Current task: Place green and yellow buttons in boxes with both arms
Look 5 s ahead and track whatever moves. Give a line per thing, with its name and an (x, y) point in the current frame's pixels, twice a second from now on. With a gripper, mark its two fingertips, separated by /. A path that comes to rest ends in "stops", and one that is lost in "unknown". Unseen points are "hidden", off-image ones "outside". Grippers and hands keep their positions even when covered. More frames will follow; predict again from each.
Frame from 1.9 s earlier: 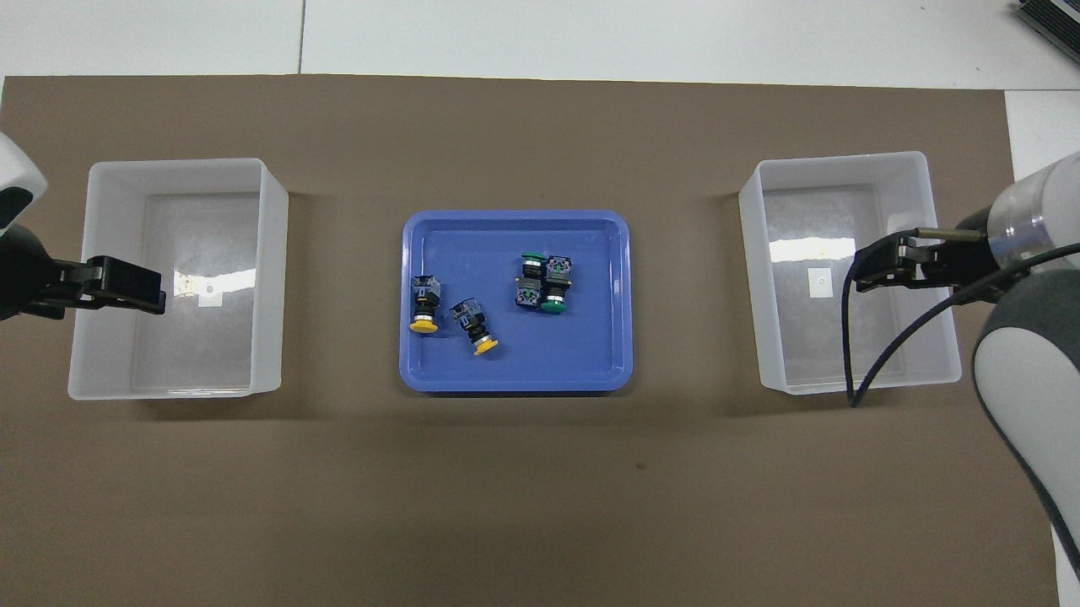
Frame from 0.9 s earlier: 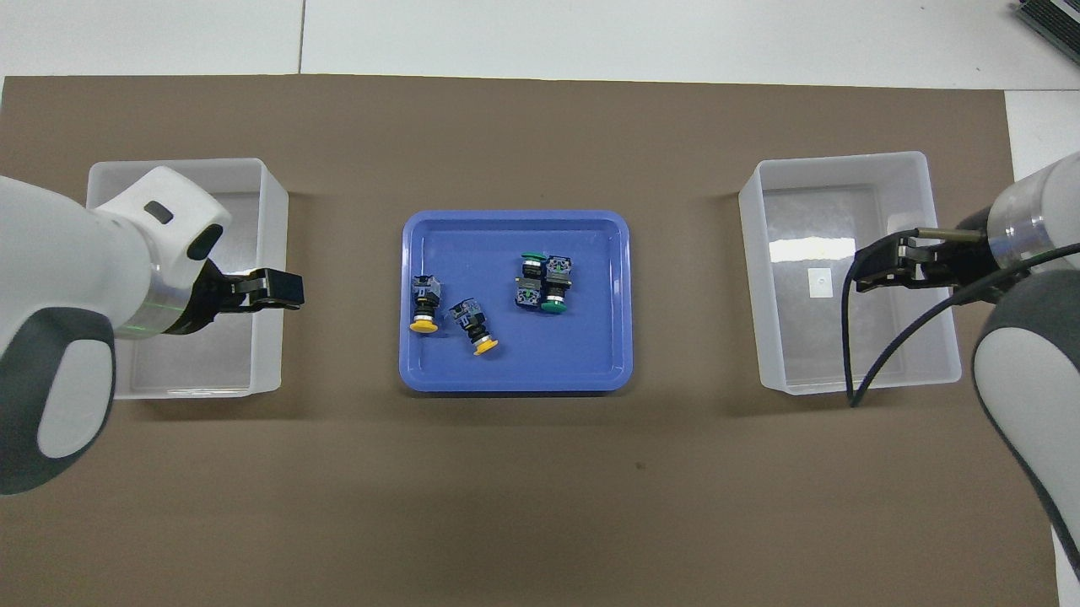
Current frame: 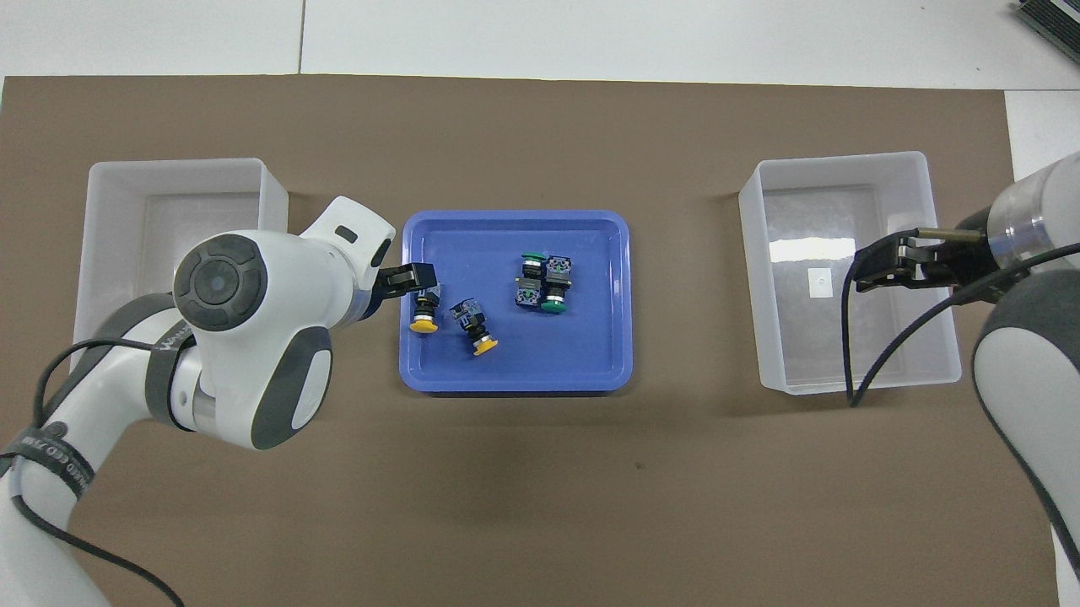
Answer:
yellow push button: (424, 303) (424, 303) hidden hidden hidden (459, 309) (462, 307) (461, 299) (447, 294) (319, 283) (179, 272)
robot's left gripper: (435, 281)/(375, 296) (465, 293)/(409, 306) (486, 300)/(431, 314) (499, 307)/(444, 321) (489, 299)/(436, 315) (467, 297)/(441, 305) (464, 297)/(445, 304) (463, 293)/(444, 300) (450, 285)/(430, 293) (349, 279)/(326, 286) (187, 269)/(164, 274)

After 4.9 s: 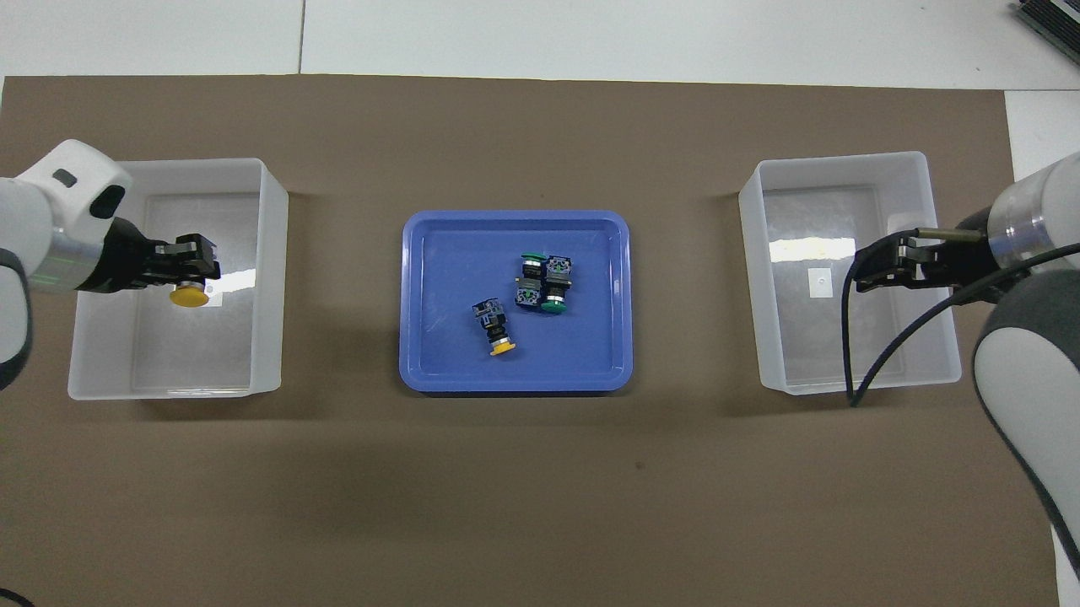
yellow push button: (191, 271) (132, 275) (219, 295) (175, 315) hidden hidden (174, 315) stops
yellow push button: (494, 327) (494, 327) (494, 327) (494, 327) (494, 327) (494, 327) (501, 333) (503, 338) (494, 343) stops
robot's left gripper: (216, 268)/(192, 274) (151, 273)/(127, 276) (159, 272)/(130, 276) (175, 270)/(147, 274) (308, 263)/(283, 271) (413, 280)/(391, 290) (480, 301)/(460, 311) (493, 302)/(474, 313) (507, 290)/(463, 315) (505, 296)/(461, 321) (498, 317)/(465, 334)
robot's right gripper: (957, 293)/(866, 282) (957, 293)/(866, 282) (957, 293)/(866, 282) (957, 293)/(866, 282) (957, 293)/(866, 282) (957, 293)/(866, 282) (957, 293)/(866, 282) (957, 293)/(866, 282) (957, 293)/(866, 282) (938, 288)/(849, 277) (786, 267)/(709, 257)

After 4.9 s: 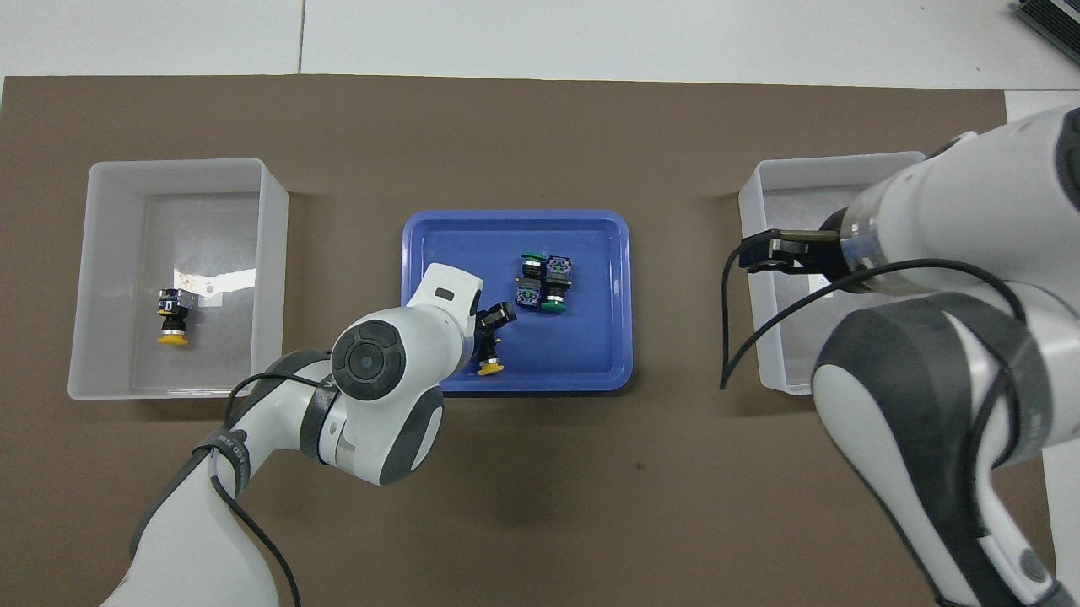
yellow push button: (488, 349) (486, 341) (443, 318) (308, 271) (203, 267) (209, 284) (226, 290) stops
green push button: (555, 285) (555, 285) (555, 285) (555, 285) (555, 285) (555, 285) (557, 285) (560, 285) (565, 288) (742, 236) (850, 229)
robot's left gripper: (500, 316)/(461, 335) (493, 319)/(471, 330) (452, 269)/(428, 283) (311, 227)/(283, 239) (205, 236)/(176, 242) (208, 258)/(178, 263) (213, 255)/(166, 263) (193, 249)/(139, 257) (161, 258)/(86, 265) (132, 266)/(40, 270) (141, 237)/(52, 241)
robot's right gripper: (817, 271)/(737, 261) (692, 252)/(630, 239) (617, 255)/(574, 246) (576, 269)/(536, 263) (583, 280)/(543, 275) (584, 280)/(544, 275) (590, 278)/(551, 273) (592, 290)/(555, 285) (592, 275)/(567, 271) (765, 234)/(737, 229) (872, 226)/(845, 231)

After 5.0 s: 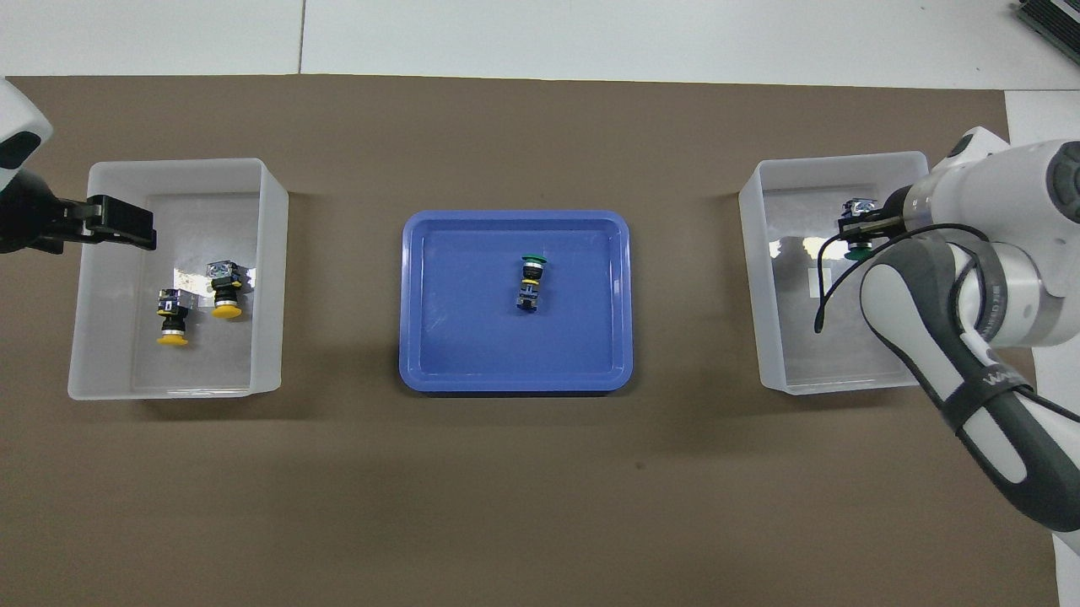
green push button: (530, 283) (530, 283) (530, 283) (530, 283) hidden hidden hidden hidden (758, 215) (786, 227) (819, 251)
robot's right gripper: (868, 226)/(842, 231) (857, 227)/(829, 232) (873, 196)/(811, 206) (719, 221)/(653, 217) (595, 260)/(534, 256) (557, 283)/(508, 281) (545, 289)/(526, 287) (653, 229)/(631, 223) (796, 235)/(771, 235) (849, 247)/(827, 249) (831, 260)/(811, 263)

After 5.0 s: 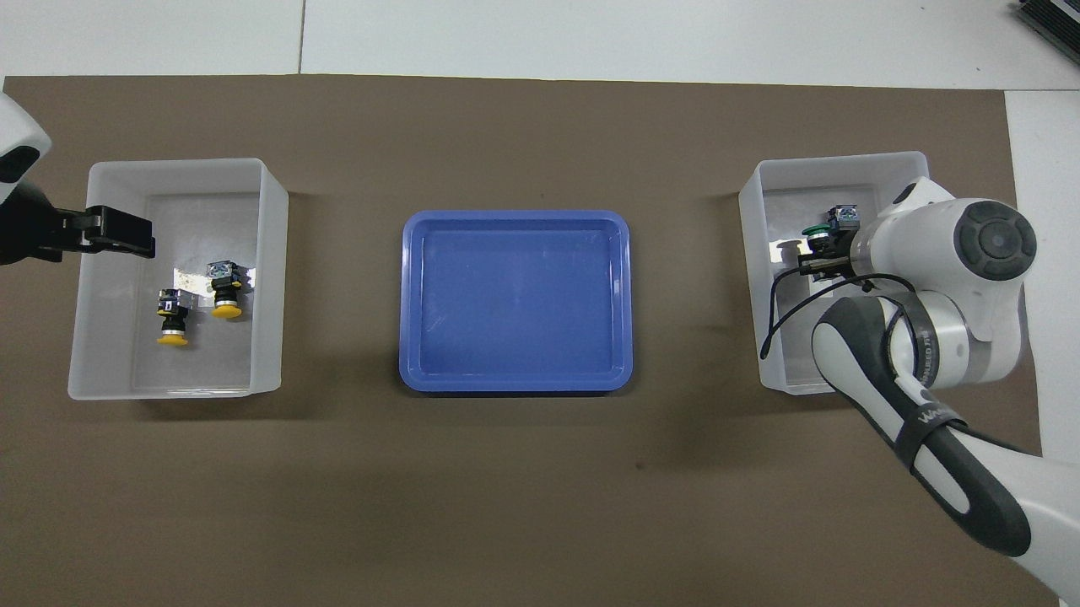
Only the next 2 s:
robot's right gripper: (831, 261)/(811, 264) (846, 266)/(800, 272) (873, 250)/(807, 254) (939, 258)/(857, 254) (980, 262)/(892, 254)

